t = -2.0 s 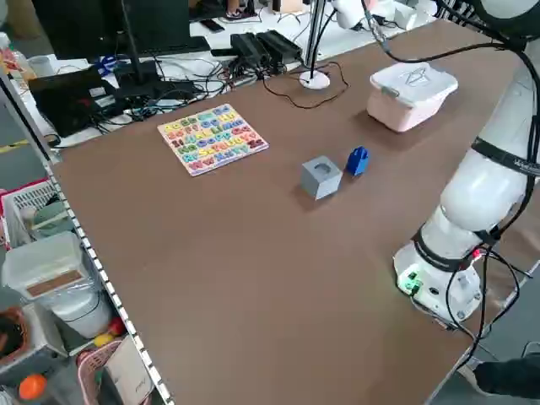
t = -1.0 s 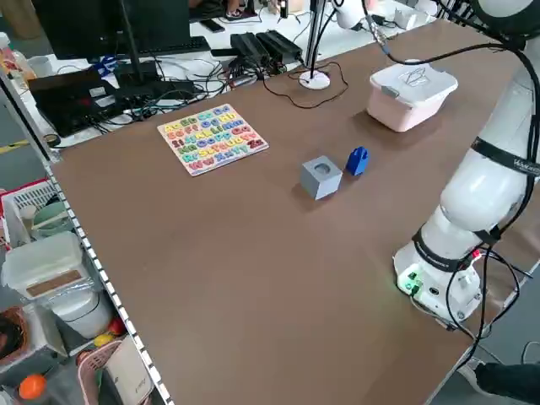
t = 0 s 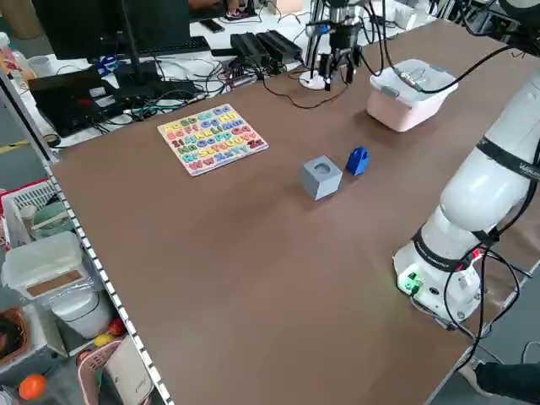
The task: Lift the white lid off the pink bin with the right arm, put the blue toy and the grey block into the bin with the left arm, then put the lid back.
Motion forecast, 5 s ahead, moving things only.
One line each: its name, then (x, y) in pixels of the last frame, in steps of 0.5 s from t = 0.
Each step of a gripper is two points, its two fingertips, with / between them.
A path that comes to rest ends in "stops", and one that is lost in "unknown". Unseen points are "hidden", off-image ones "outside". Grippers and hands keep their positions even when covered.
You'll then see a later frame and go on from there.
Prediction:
white lid: (414, 80) (414, 80) (414, 80) (414, 80) (415, 80) (416, 80) (430, 60) (444, 39) (456, 23) hidden hidden
blue toy: (358, 161) (358, 161) (358, 161) (358, 161) (358, 161) (358, 161) (365, 121) (372, 82) (380, 54) (392, 77) (404, 100)
left gripper: (327, 90)/(349, 83) (337, 122)/(357, 114) (344, 143)/(364, 135) (349, 149)/(369, 141) (352, 154)/(367, 147) (354, 159)/(364, 154) (362, 119)/(371, 114) (369, 78)/(378, 73) (378, 48)/(386, 43) (392, 63)/(399, 57) (407, 78)/(412, 70)
right gripper: outside outside (411, 62)/(428, 67) (411, 69)/(424, 73) (413, 71)/(422, 74) (415, 72)/(420, 73) (429, 51)/(434, 52) (443, 30)/(448, 31) (454, 13)/(459, 14) stops

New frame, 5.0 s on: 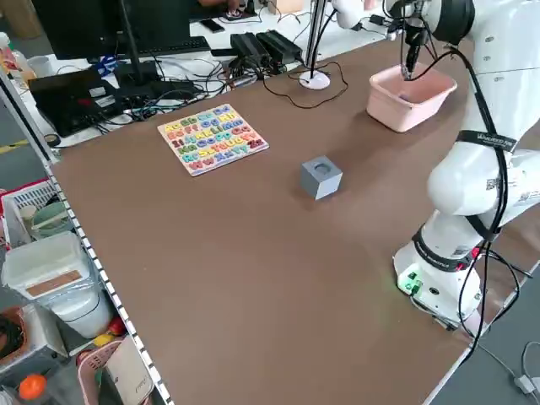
grey block: (321, 177) (321, 177) (321, 177) (322, 177) (322, 177) (322, 177) (323, 177) (332, 126) (357, 74) (389, 59) (401, 70)
left gripper: (407, 78)/(412, 70) (372, 82)/(381, 75) (337, 87)/(350, 80) (324, 106)/(338, 100) (324, 135)/(338, 130) (325, 165)/(339, 160) (325, 168)/(334, 164) (331, 115)/(340, 112) (356, 63)/(363, 60) (391, 48)/(397, 44) (405, 60)/(410, 56)

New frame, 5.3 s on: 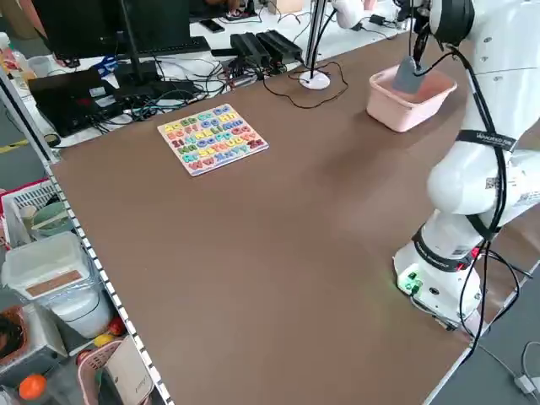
white lid: hidden hidden hidden (429, 43) (419, 63) (415, 74) (414, 79) stops
grey block: (408, 77) (408, 84) (408, 92) (408, 96) (408, 96) hidden hidden hidden hidden hidden hidden
left gripper: (413, 67)/(418, 62) (371, 50)/(379, 46) (328, 34)/(340, 29) (302, 24)/(316, 19) outside outside outside outside outside outside outside
right gripper: (454, 13)/(459, 14) (446, 17)/(452, 19) (439, 22)/(444, 23) (431, 33)/(436, 34) (421, 53)/(426, 54) (417, 65)/(421, 66) (416, 70)/(421, 71) (416, 73)/(420, 73) stops

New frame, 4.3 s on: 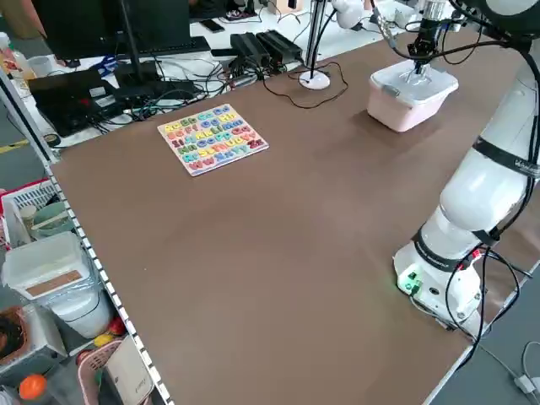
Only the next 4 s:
right gripper: (416, 73)/(420, 73) (413, 73)/(422, 75) (410, 73)/(424, 76) (407, 65)/(427, 70) (420, 42)/(446, 45) outside outside outside outside

